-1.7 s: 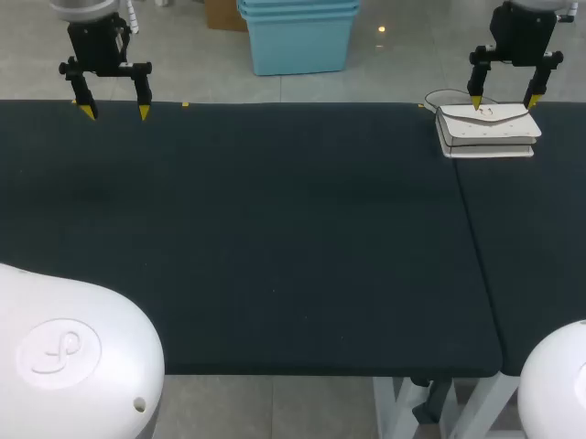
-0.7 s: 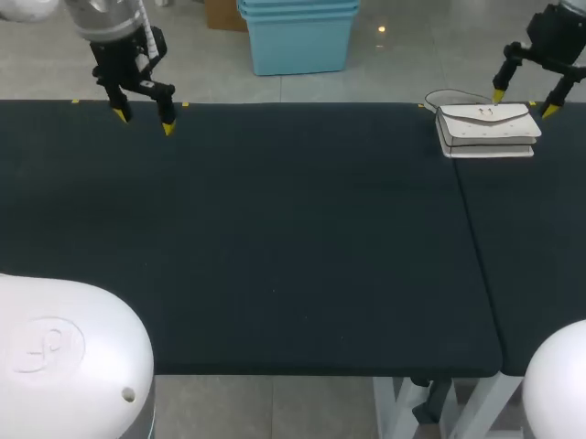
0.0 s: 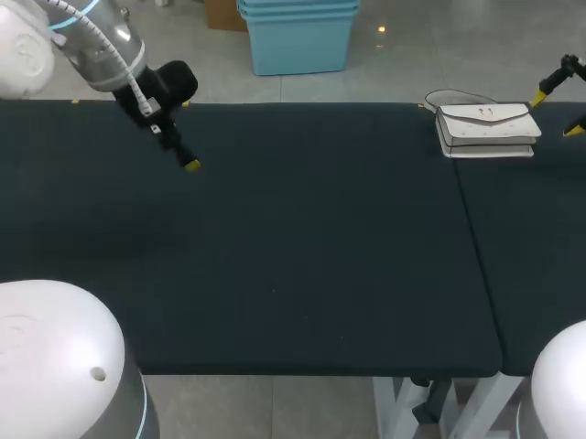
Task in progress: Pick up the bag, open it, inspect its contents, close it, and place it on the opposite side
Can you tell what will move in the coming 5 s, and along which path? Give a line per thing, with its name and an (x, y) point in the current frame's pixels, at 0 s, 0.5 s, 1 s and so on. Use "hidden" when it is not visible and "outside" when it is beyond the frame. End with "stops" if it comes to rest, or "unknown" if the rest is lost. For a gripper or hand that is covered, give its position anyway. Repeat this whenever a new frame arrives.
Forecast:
white handbag: (486, 128) (486, 128) (486, 128) (486, 128) (486, 128) (486, 128) (486, 128) (481, 131) (466, 141) (448, 157) (439, 170)
robot's left gripper: (183, 147) (194, 169) (202, 175) stops
robot's right gripper: (554, 118) (553, 130) (550, 135) (546, 129) (541, 122) (535, 125) (533, 125) (529, 127) (514, 132) (494, 145) (488, 153)

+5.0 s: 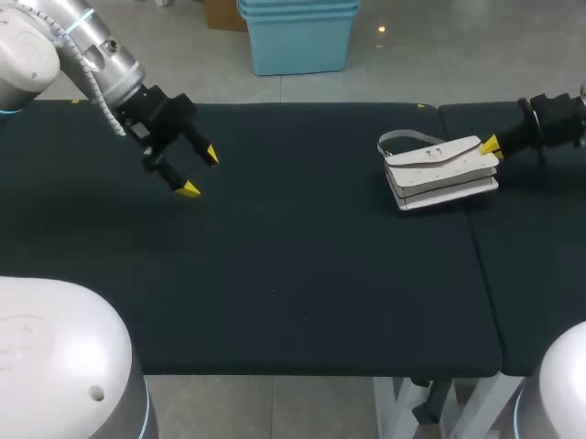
white handbag: (439, 170) (419, 179) (399, 188) (378, 195) (353, 197) (327, 207) (307, 217) (295, 216) (290, 216) stops
robot's right gripper: (488, 153) (486, 158) (453, 185) (431, 195) (402, 194) (381, 208) (356, 215) (343, 216) (344, 214) (372, 199) (387, 181)

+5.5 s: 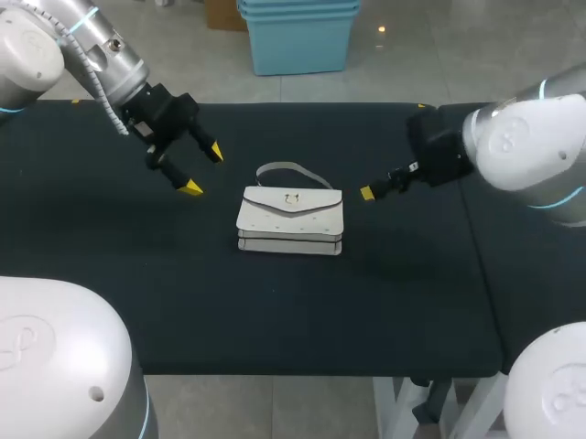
robot's left gripper: (206, 171) (224, 173) (226, 177) (225, 177) (223, 177) (220, 172) (215, 168) (216, 168) (219, 168) stops
robot's right gripper: (384, 184) (367, 188) (354, 196) (347, 189) (341, 189) (340, 187) (328, 187) (322, 196) (327, 185) (346, 174) (354, 167)

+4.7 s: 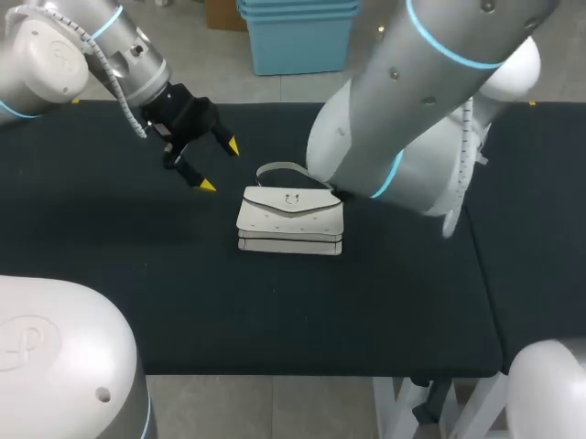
robot's left gripper: (221, 167) (224, 167) (224, 169) (226, 172) (230, 171) (233, 173) (235, 172) (240, 174) stops
robot's right gripper: (350, 172) (356, 167) (358, 167) (357, 175) (353, 178) (352, 188) (338, 196) (333, 211) (325, 224) (324, 228) (323, 229)

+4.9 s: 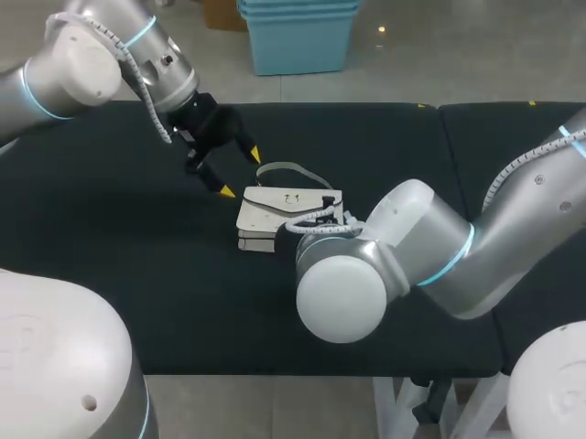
robot's left gripper: (242, 174) (247, 174) (258, 186) (255, 195) (262, 196) (269, 195) (271, 183) (271, 165) (272, 168) (275, 177) (284, 175)

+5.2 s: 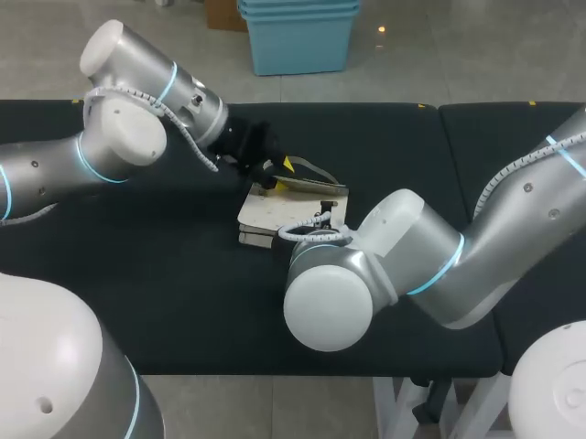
white handbag: (293, 210) (293, 208) (293, 204) (290, 194) (288, 186) stops
robot's left gripper: (285, 176) (289, 174) (290, 170) (285, 150) (282, 138) (281, 135) stops
robot's right gripper: (322, 232) (322, 232) (321, 233) (326, 210) (332, 188) (331, 173) (320, 165) (315, 172) (316, 169) (316, 176) (316, 187)

